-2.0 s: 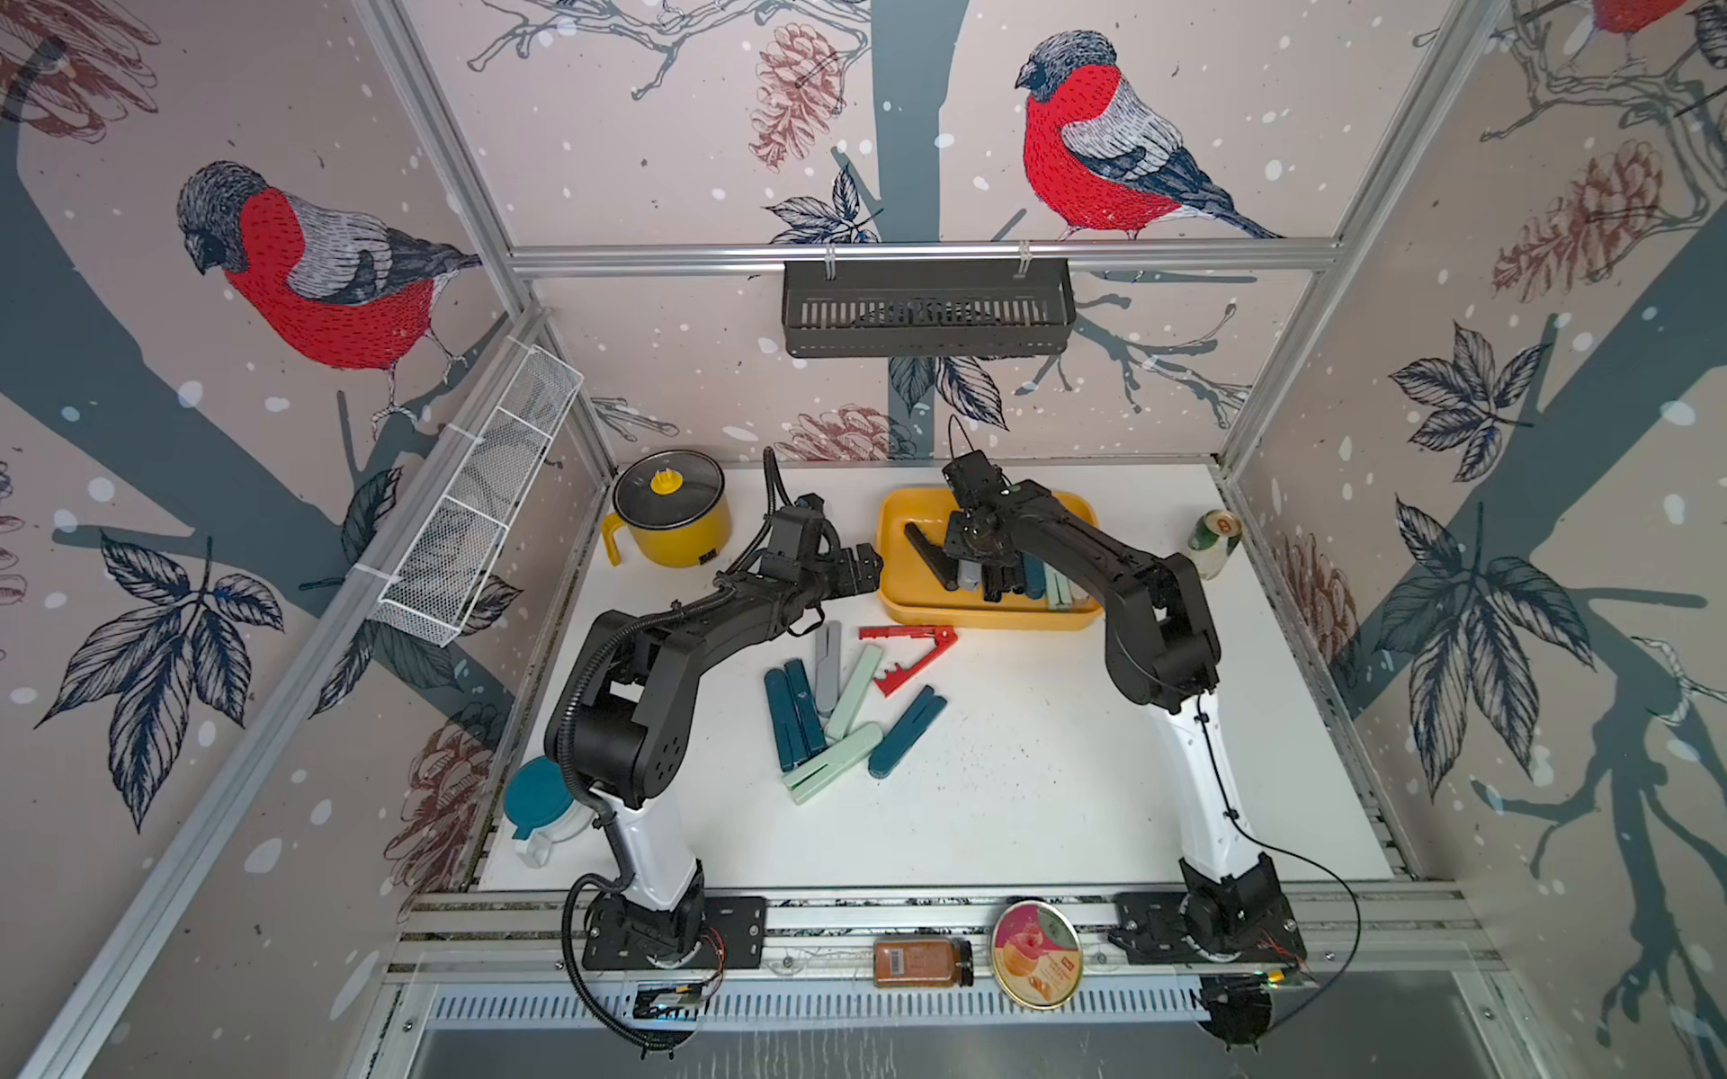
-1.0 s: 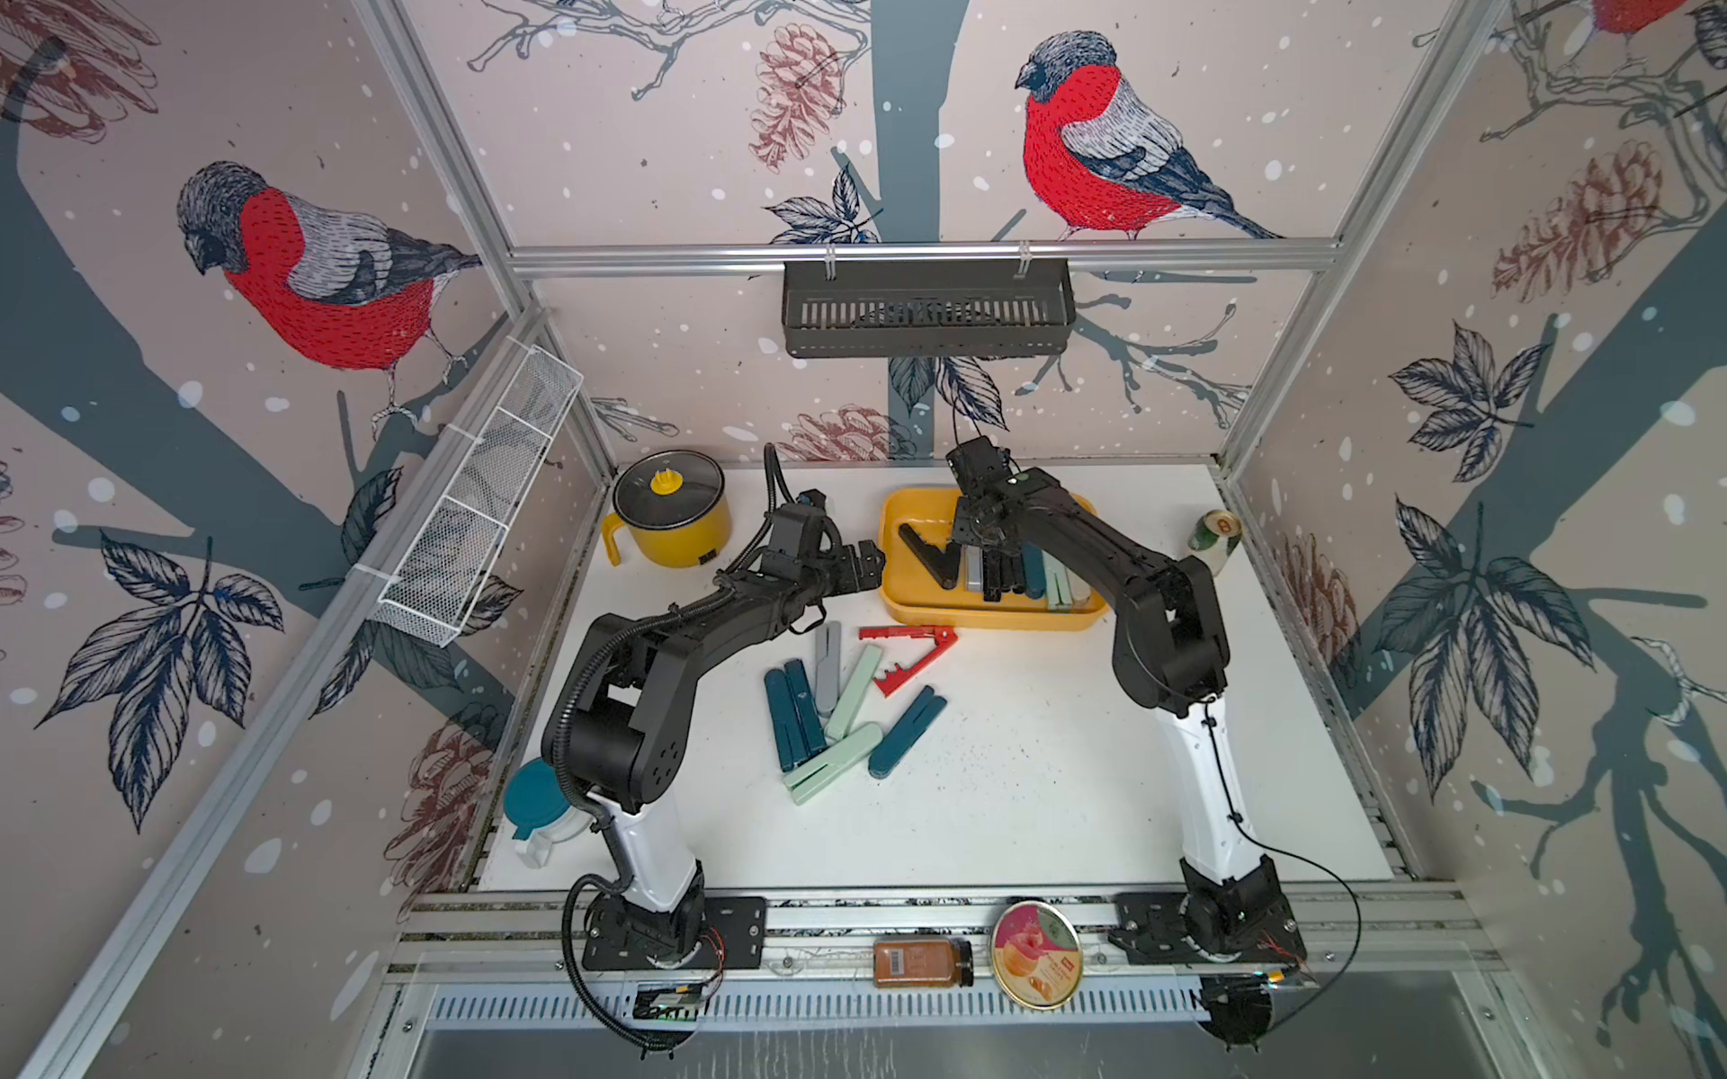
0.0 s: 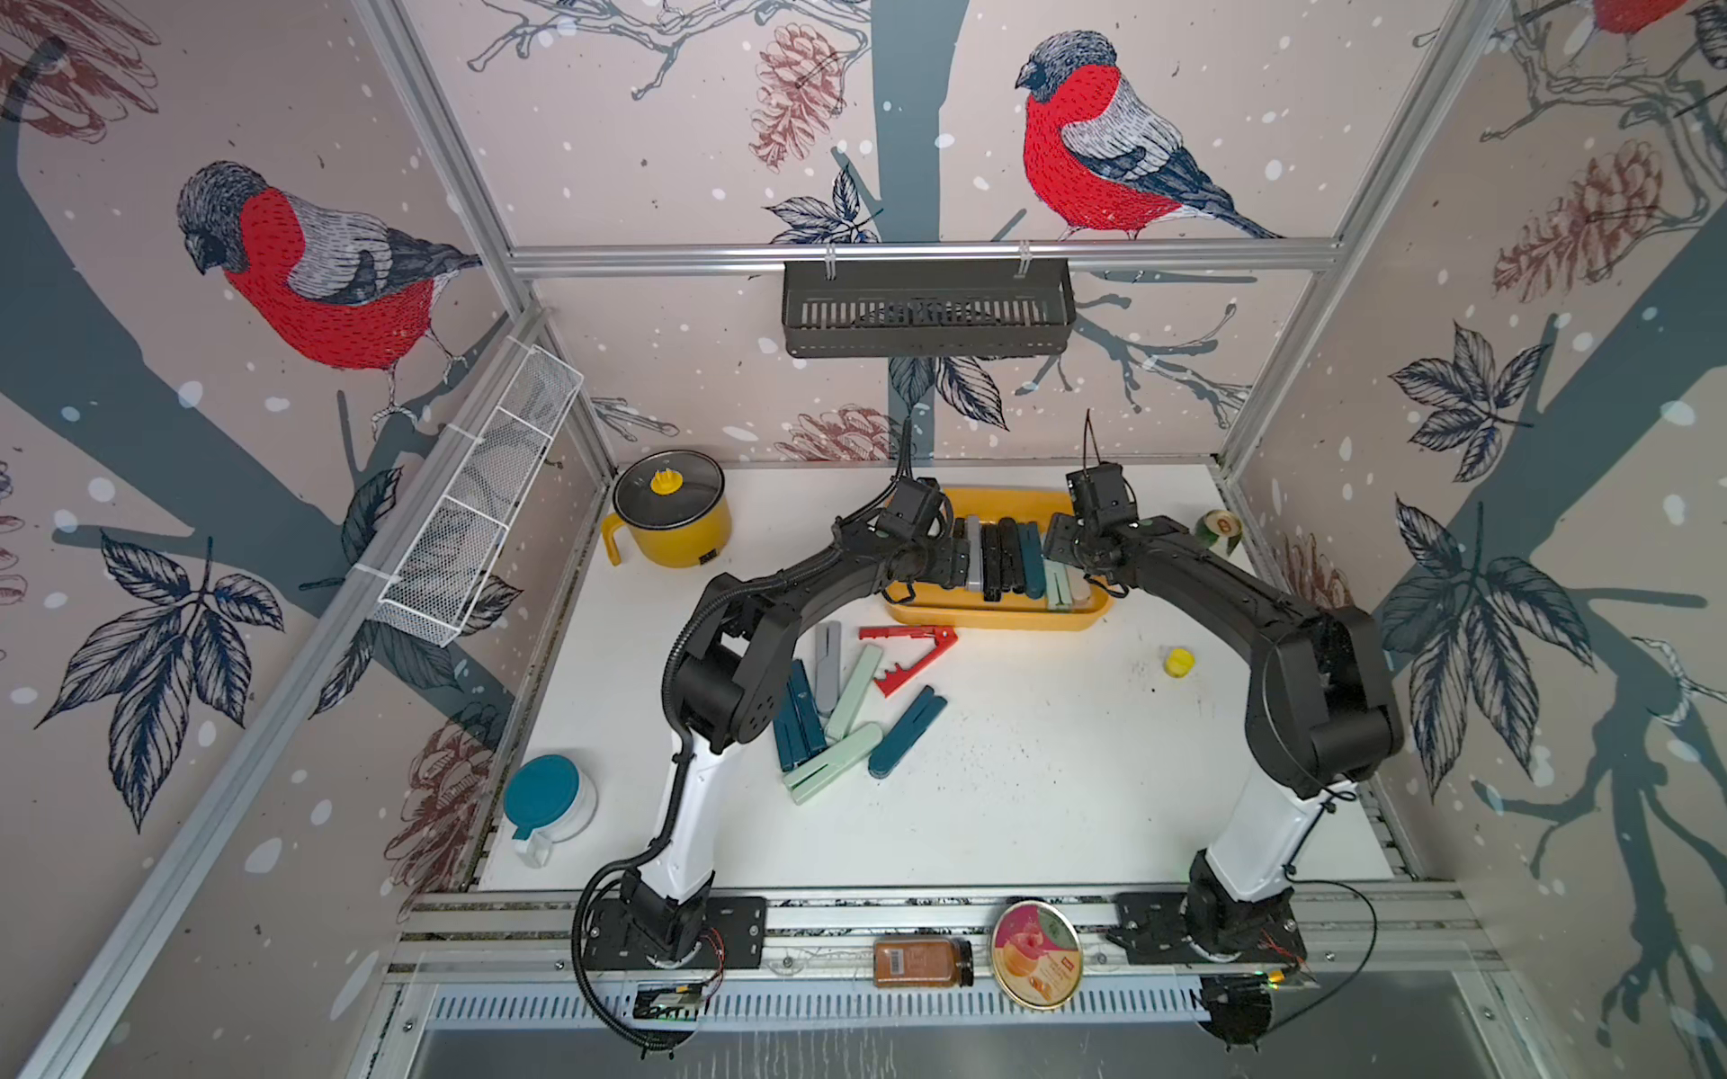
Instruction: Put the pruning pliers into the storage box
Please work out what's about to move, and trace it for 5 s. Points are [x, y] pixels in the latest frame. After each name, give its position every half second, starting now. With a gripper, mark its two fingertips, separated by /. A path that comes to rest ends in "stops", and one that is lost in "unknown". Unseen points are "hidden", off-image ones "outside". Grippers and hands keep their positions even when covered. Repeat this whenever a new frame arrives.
robot's left gripper: [916, 558]/[968, 564] [918, 549]/[967, 554] [908, 554]/[954, 559] [899, 547]/[952, 553] [910, 543]/[939, 548] stops
robot's right gripper: [1053, 539]/[1096, 550] [1076, 543]/[1121, 556] [1086, 541]/[1130, 556] [1083, 540]/[1127, 555] [1082, 543]/[1126, 558] [1082, 552]/[1126, 566] [1092, 559]/[1136, 574] stops

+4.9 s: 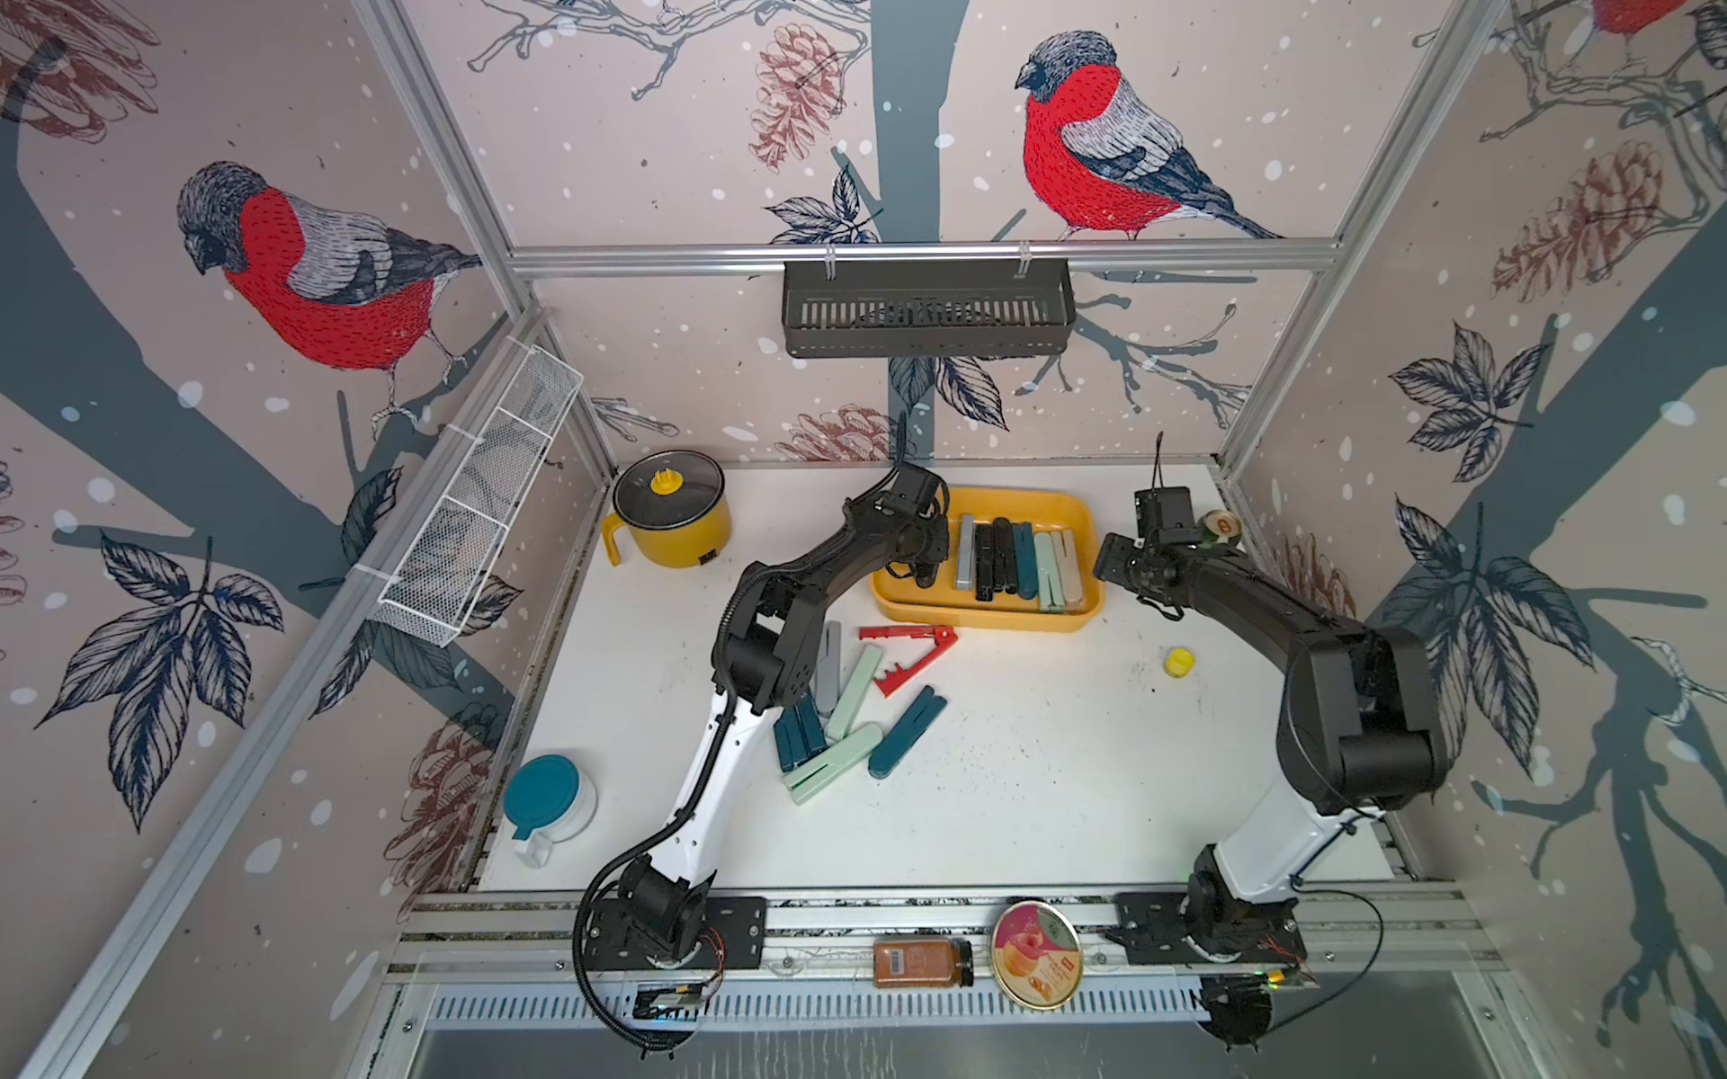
black pruning pliers: [925, 553] [928, 537] [1005, 547] [1038, 557] [1047, 565] [1055, 568] [1065, 569] stops
robot's left gripper: [924, 547]/[941, 547] [927, 527]/[944, 525] [1022, 540]/[1039, 538] [1040, 553]/[1058, 551] [1038, 562]/[1062, 560] [1044, 565]/[1069, 562] [1056, 567]/[1080, 563] [1061, 566]/[1088, 563] [968, 564]/[1019, 574] [900, 670]/[948, 697] [907, 711]/[942, 738]
robot's right gripper: [1102, 561]/[1146, 578] [1113, 560]/[1157, 578] [1124, 568]/[1167, 588] [1130, 574]/[1173, 595] [1134, 575]/[1177, 597] stops

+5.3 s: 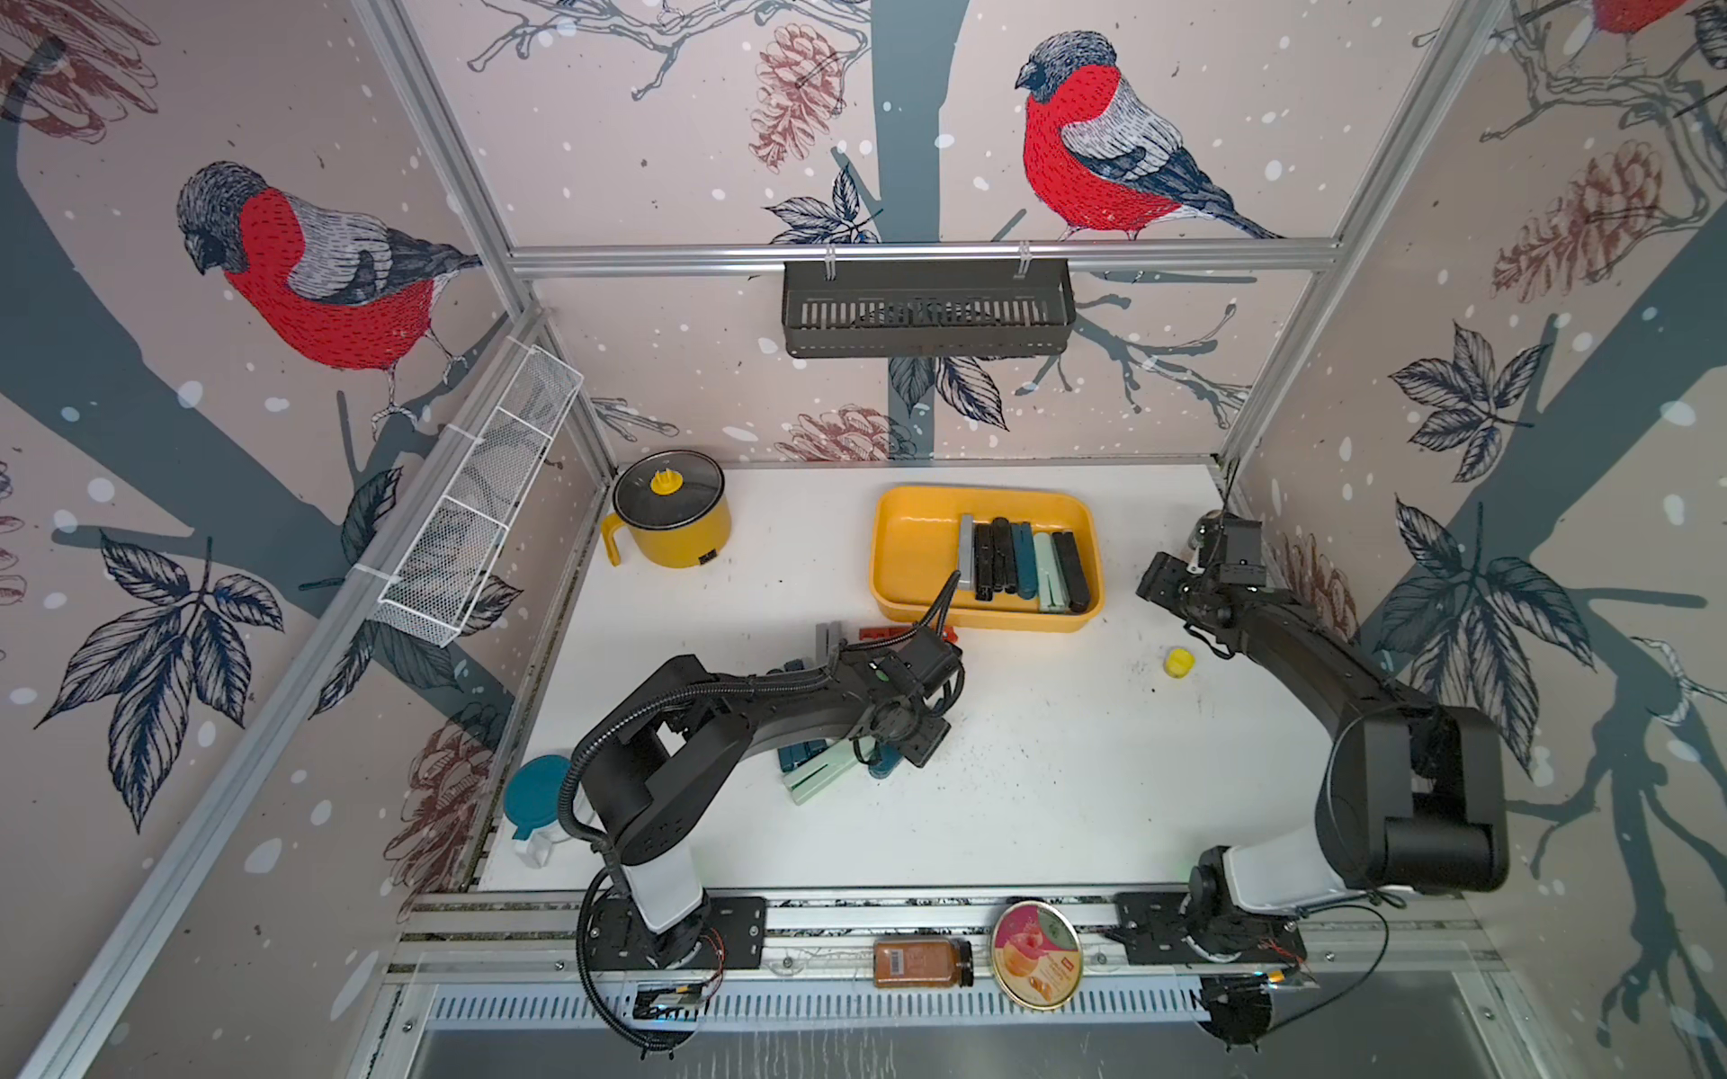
teal pruning pliers: [907, 731] [911, 730] [916, 712] [924, 633] [932, 553] [928, 547] [921, 559] [923, 561] [927, 561] stops
robot's left gripper: [901, 719]/[933, 744] [911, 716]/[929, 730] [933, 696]/[950, 709] [929, 590]/[949, 599] [928, 512]/[947, 516] [920, 542]/[938, 545] [915, 550]/[941, 556] [918, 549]/[938, 553] [922, 549]/[939, 551] [933, 549]/[954, 548] [931, 549]/[956, 546]

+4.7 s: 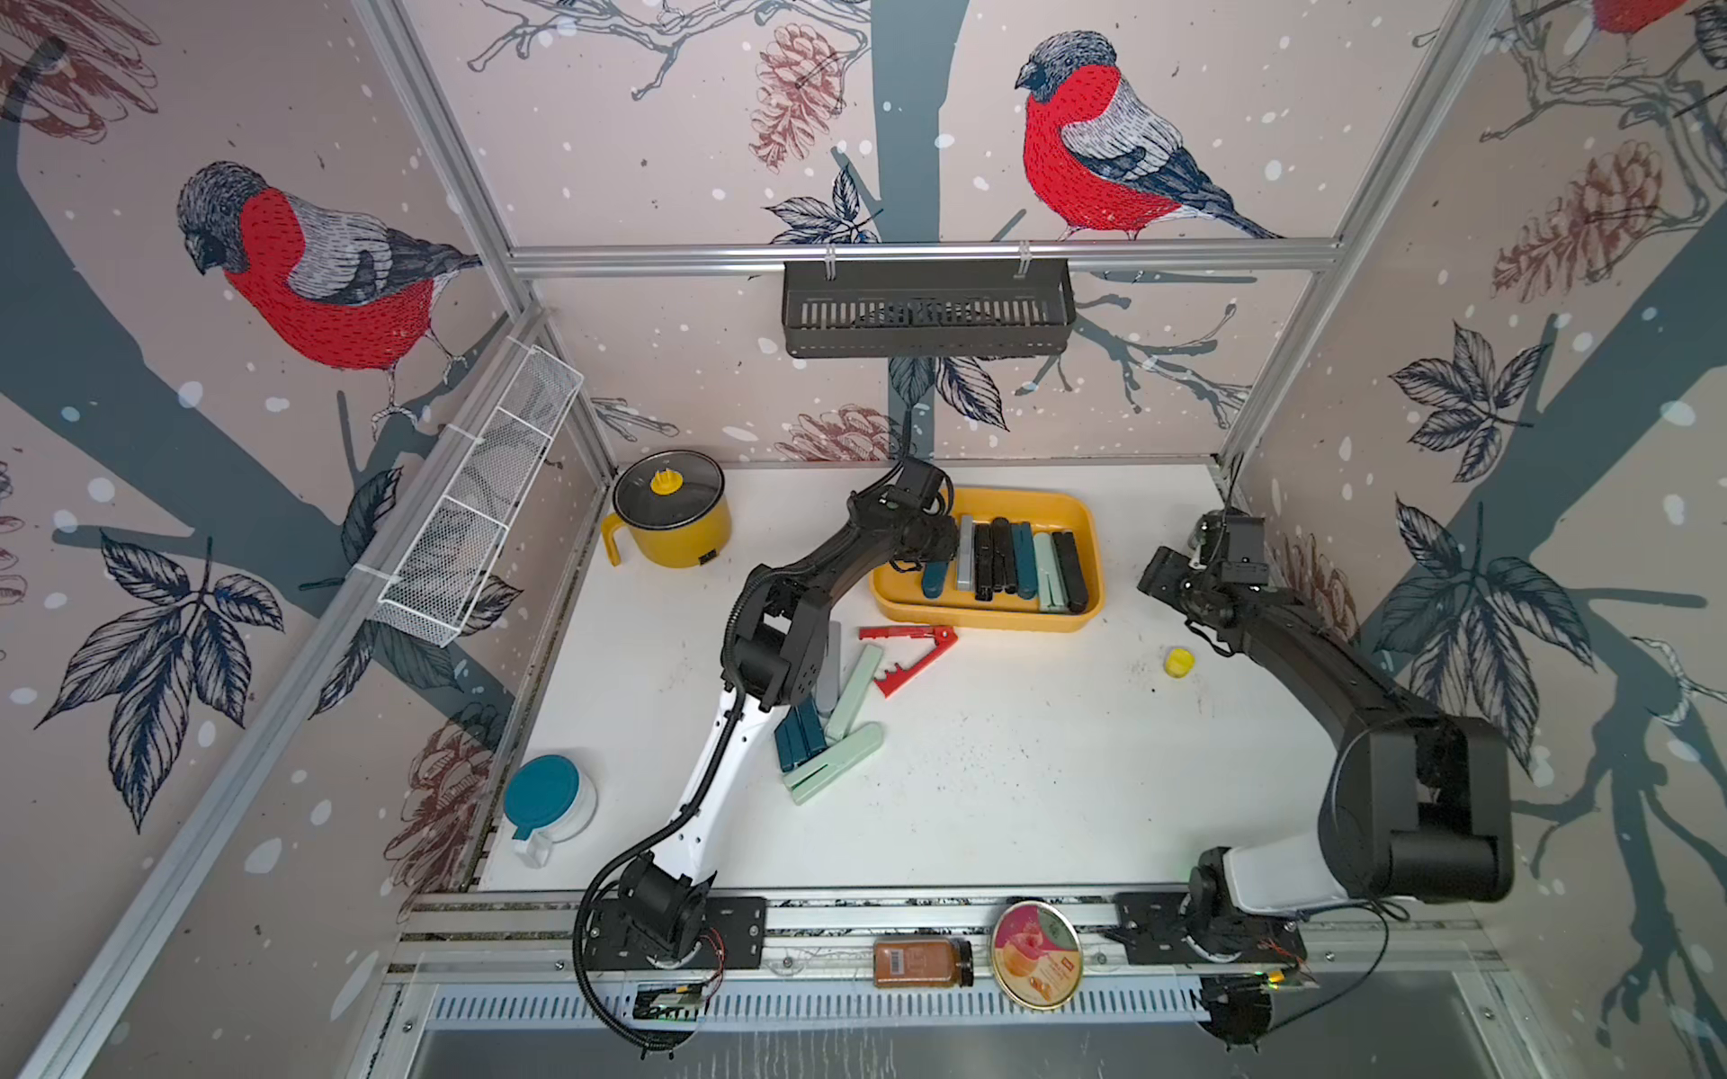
robot's left gripper: [934, 549]/[956, 548] [931, 551]/[955, 548] [932, 558]/[956, 553] [936, 558]/[960, 552] [922, 547]/[958, 539] [884, 592]/[936, 607] [849, 682]/[905, 716] [835, 724]/[887, 748] [830, 739]/[873, 756] [838, 754]/[871, 767] [855, 758]/[875, 766]

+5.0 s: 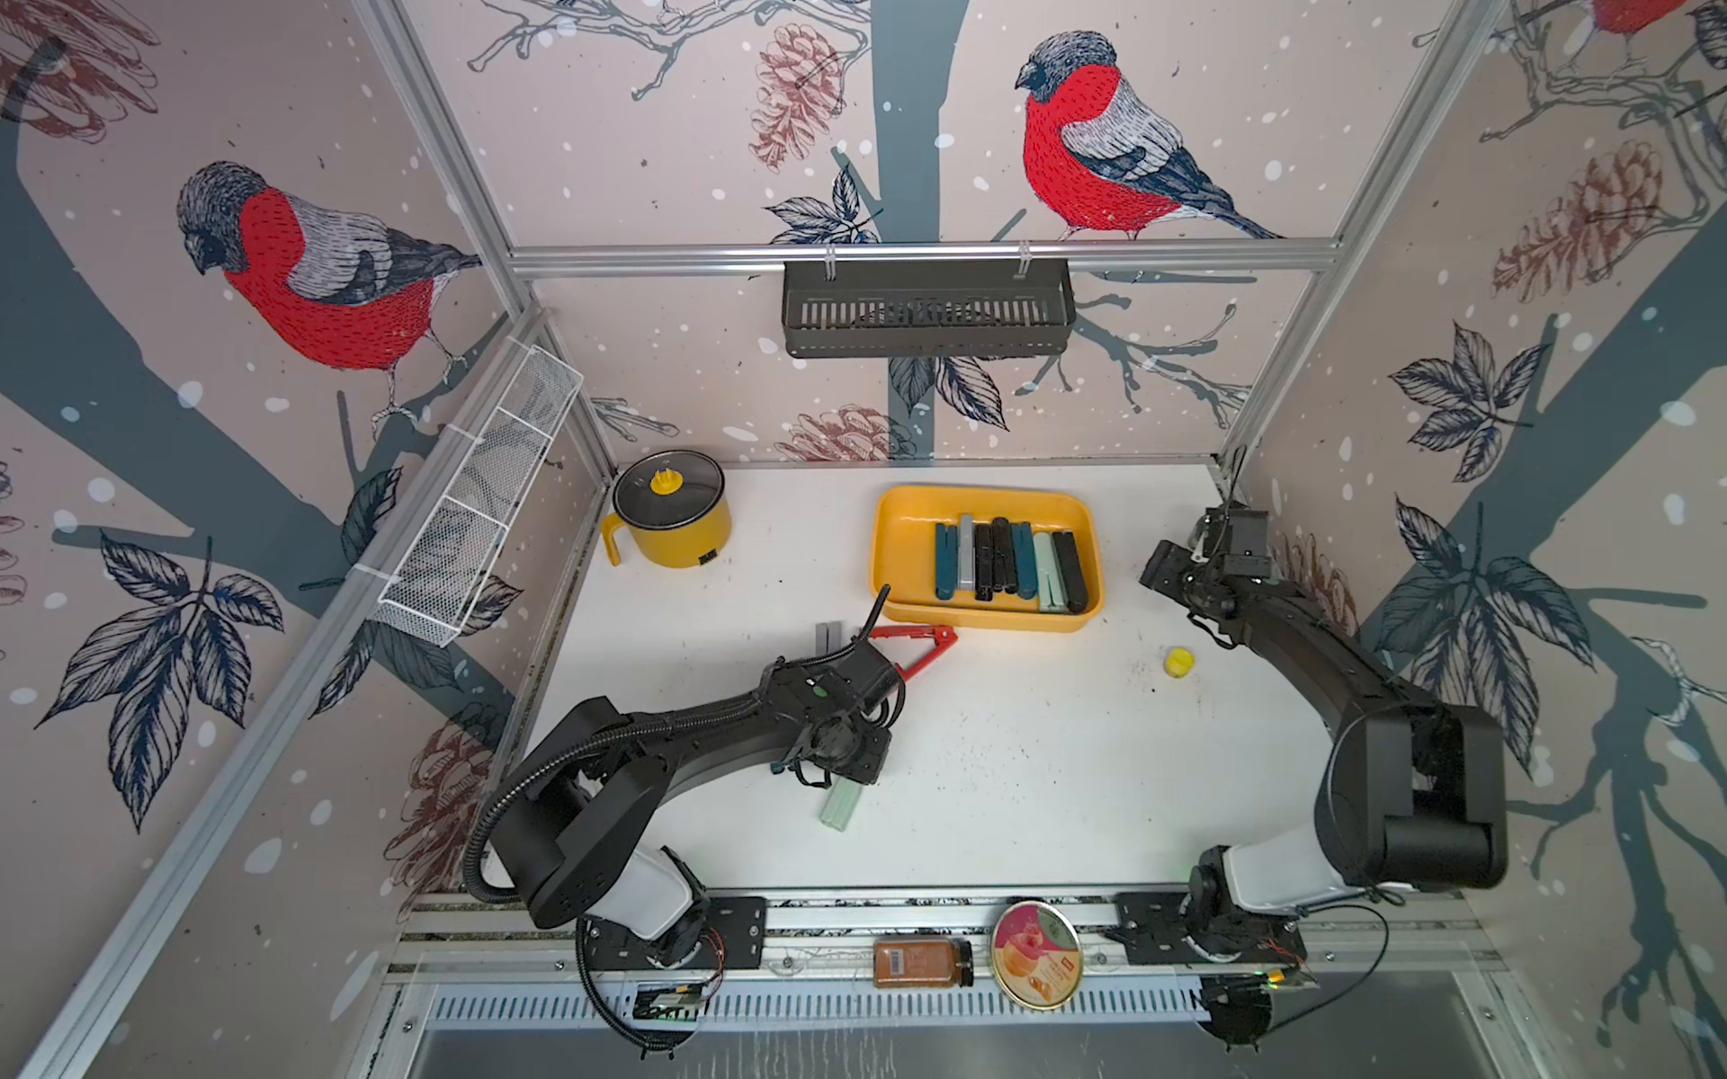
mint green pruning pliers: [853, 780] [861, 691] [915, 545] [904, 561] [901, 561] [907, 561] stops
robot's left gripper: [855, 758]/[875, 766] [877, 640]/[899, 645] [912, 514]/[931, 519] [904, 539]/[922, 543] [901, 548]/[930, 555] [908, 548]/[925, 551] [909, 549]/[930, 548] [907, 548]/[934, 546] [906, 548]/[935, 545] stops

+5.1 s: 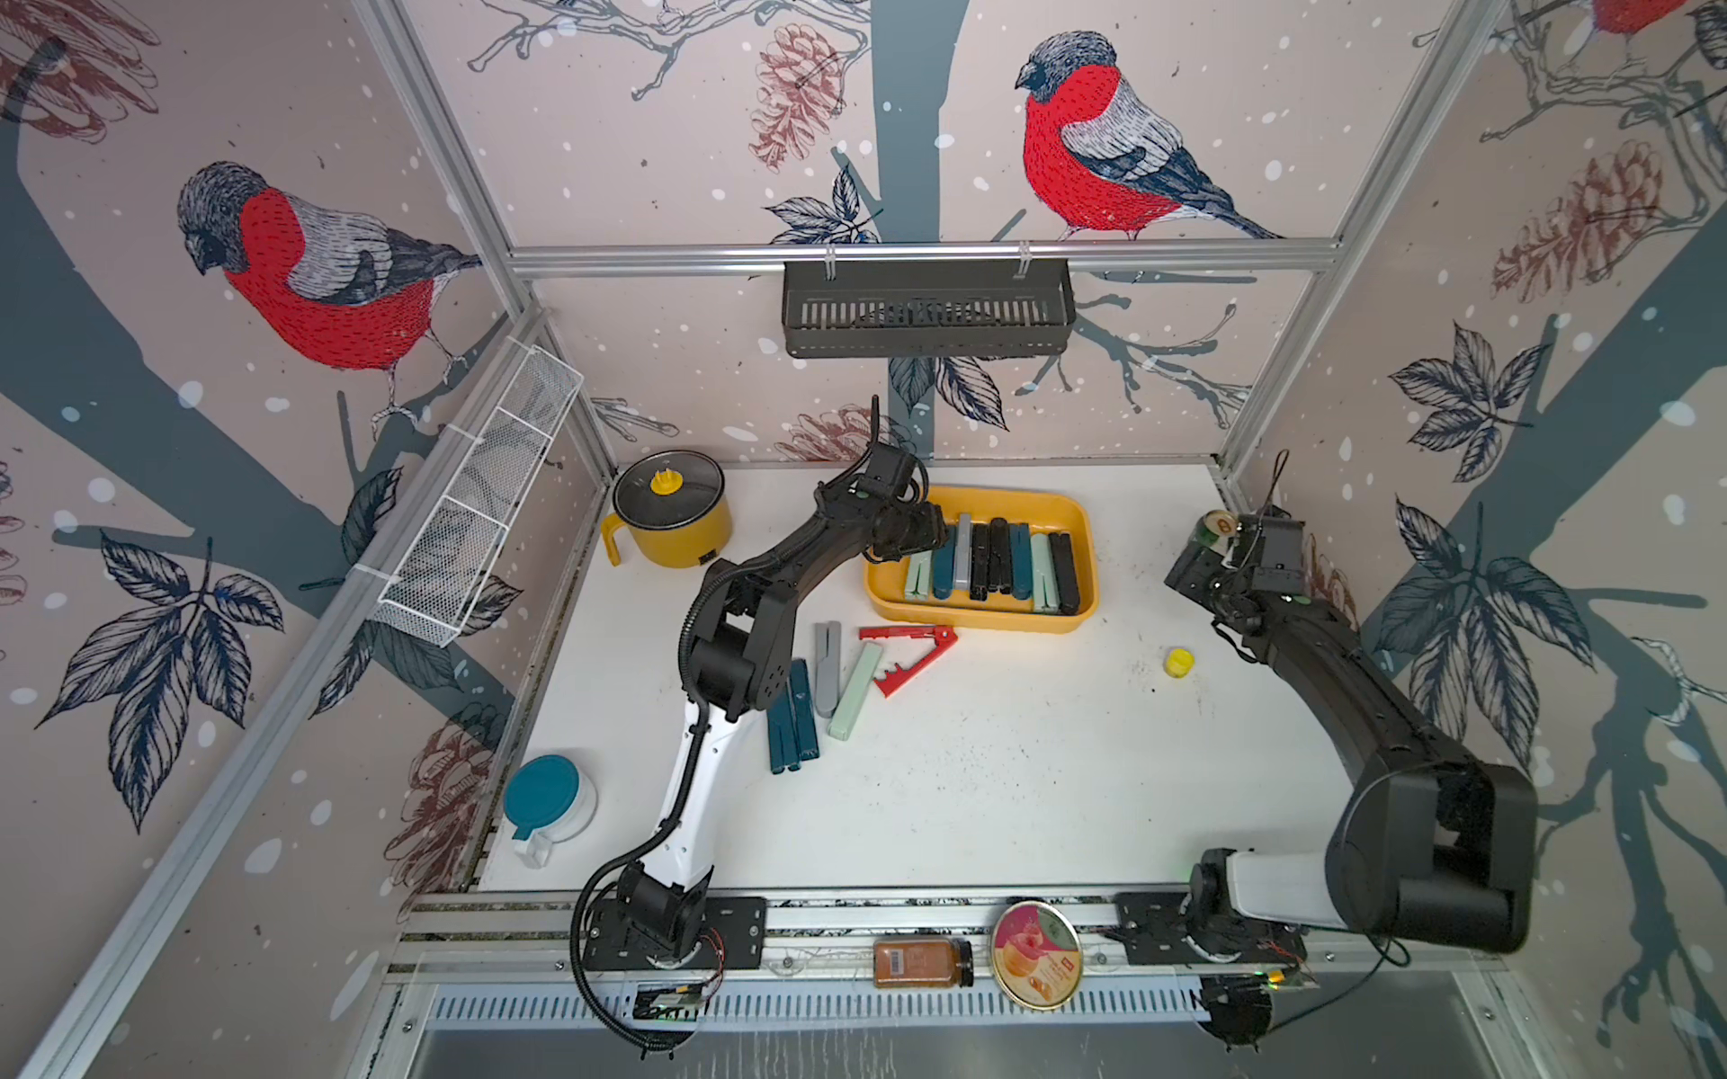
mint green pruning pliers: [855, 691] [855, 691] [855, 691] [855, 693] [854, 663] [852, 625] [850, 588] [868, 570] [891, 558] stops
robot's left gripper: [916, 544]/[949, 536] [899, 545]/[948, 546] [846, 653]/[890, 659] [842, 676]/[880, 682] [843, 691]/[872, 697] [844, 694]/[862, 698] [840, 597]/[859, 598] [884, 529]/[901, 532] [889, 543]/[906, 546] stops

